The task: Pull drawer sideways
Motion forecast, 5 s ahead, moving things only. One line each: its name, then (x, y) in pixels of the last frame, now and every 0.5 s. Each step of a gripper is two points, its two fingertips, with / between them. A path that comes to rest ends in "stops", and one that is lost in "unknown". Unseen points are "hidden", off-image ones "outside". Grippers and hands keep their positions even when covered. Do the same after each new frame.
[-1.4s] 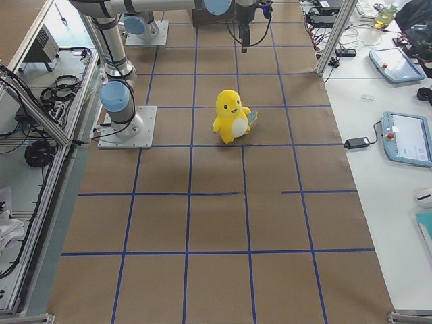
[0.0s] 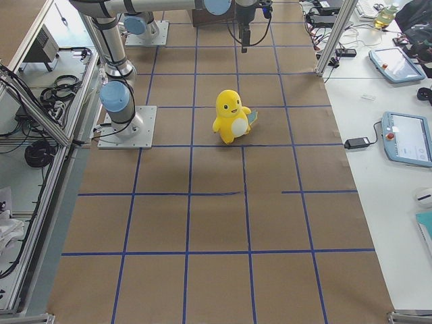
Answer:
robot's left gripper: outside outside/(243, 8) (234, 4)/(239, 17) outside/(231, 15) outside/(225, 13) outside/(227, 3) outside/(231, 4) outside/(229, 7) outside/(227, 7) stops

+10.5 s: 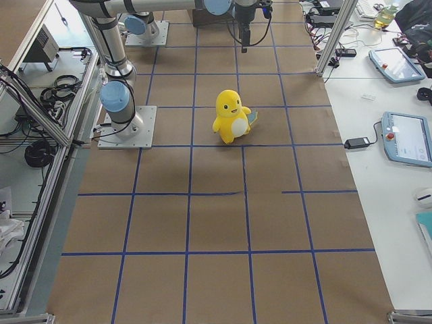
robot's left gripper: outside outside outside/(227, 0) outside/(228, 1) outside/(228, 2) outside/(229, 2) (230, 0)/(229, 4) (230, 1)/(230, 4) (231, 2)/(230, 6) stops

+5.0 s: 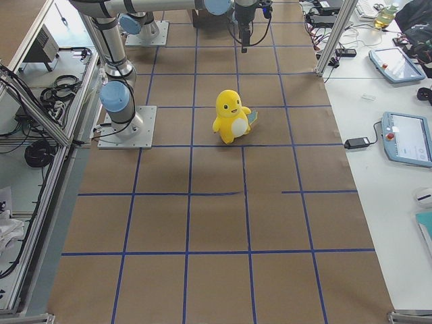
robot's left gripper: (232, 5)/(231, 9) (232, 5)/(231, 9) (232, 6)/(231, 10) (233, 3)/(232, 12) (234, 1)/(234, 17) outside/(237, 11) outside outside outside stops

